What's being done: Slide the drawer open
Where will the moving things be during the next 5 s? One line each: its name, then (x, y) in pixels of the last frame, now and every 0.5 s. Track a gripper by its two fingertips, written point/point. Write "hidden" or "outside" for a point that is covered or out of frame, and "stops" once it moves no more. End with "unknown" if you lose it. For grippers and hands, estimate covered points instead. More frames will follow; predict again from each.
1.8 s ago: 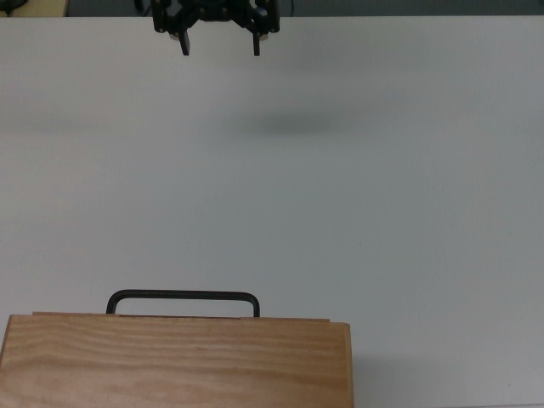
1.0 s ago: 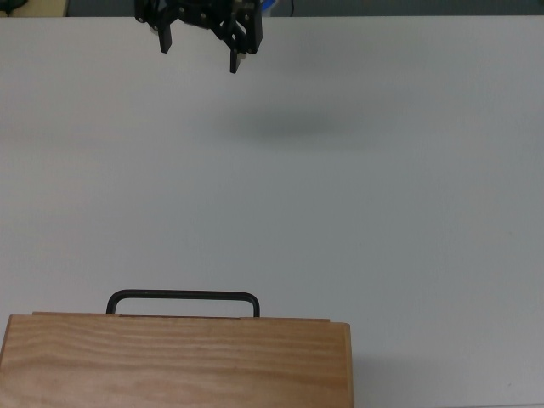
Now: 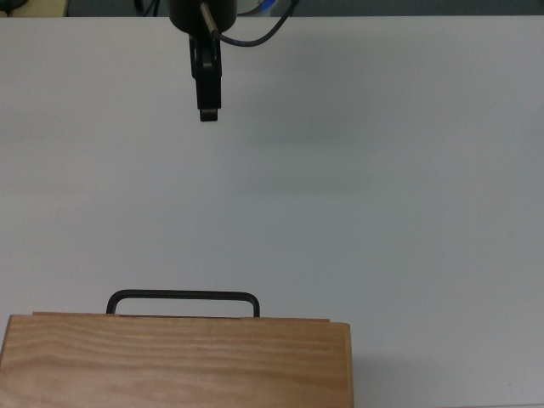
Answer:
wooden drawer with black handle: (180, 405) (180, 405) (180, 405) (180, 405) (180, 405) (180, 403) (182, 382) (185, 350) (188, 320) (189, 294) (191, 265)
gripper: (201, 72)/(203, 118) (208, 170)/(199, 208) (205, 241)/(192, 268) (187, 287)/(172, 302) (184, 300)/(179, 306) (184, 301)/(182, 304) (188, 276)/(186, 279) (191, 243)/(189, 246) (195, 209)/(193, 213) (196, 191)/(194, 196) (201, 166)/(199, 172)

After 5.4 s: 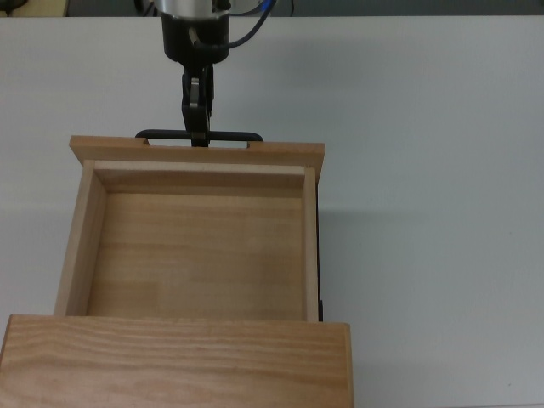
wooden drawer with black handle: (193, 241) (196, 218) stops
gripper: (197, 141)/(196, 147) (197, 112)/(196, 118) (190, 83)/(188, 92) (191, 30)/(188, 66) (189, 17)/(216, 60) (180, 24)/(232, 54) (170, 31)/(233, 43) (171, 32)/(233, 41) (144, 42)/(205, 54) (138, 53)/(200, 59) (148, 59)/(210, 64)

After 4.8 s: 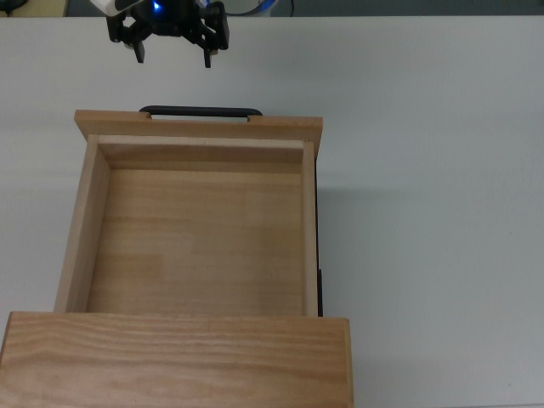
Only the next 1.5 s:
gripper: (141, 58)/(203, 63) (167, 61)/(229, 62) stops

